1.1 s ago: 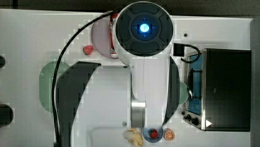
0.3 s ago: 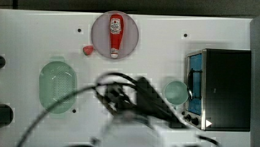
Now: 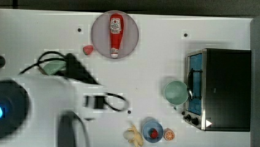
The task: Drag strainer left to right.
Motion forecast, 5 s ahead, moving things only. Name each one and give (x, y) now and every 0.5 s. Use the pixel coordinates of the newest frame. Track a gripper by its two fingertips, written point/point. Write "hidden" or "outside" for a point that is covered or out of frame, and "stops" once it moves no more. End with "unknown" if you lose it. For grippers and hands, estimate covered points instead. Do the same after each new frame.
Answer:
green oval strainer: (58, 87) (58, 87) (58, 87) (59, 88) (61, 87) (68, 85) (81, 82) (95, 83) (111, 85) (133, 87) (139, 86)
gripper: (91, 104)/(73, 82) (53, 112)/(43, 93) (53, 103)/(49, 85) (70, 101)/(69, 85) (73, 95)/(73, 78) (77, 92)/(76, 76) (93, 90)/(95, 74) (103, 92)/(104, 76) (121, 94)/(123, 78) (138, 95)/(139, 79) (147, 94)/(149, 78)

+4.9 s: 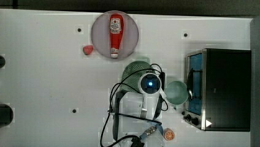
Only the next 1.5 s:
gripper: (146, 94)/(148, 78) (146, 97)/(144, 80) (140, 94)/(129, 74) (158, 113)/(138, 88)

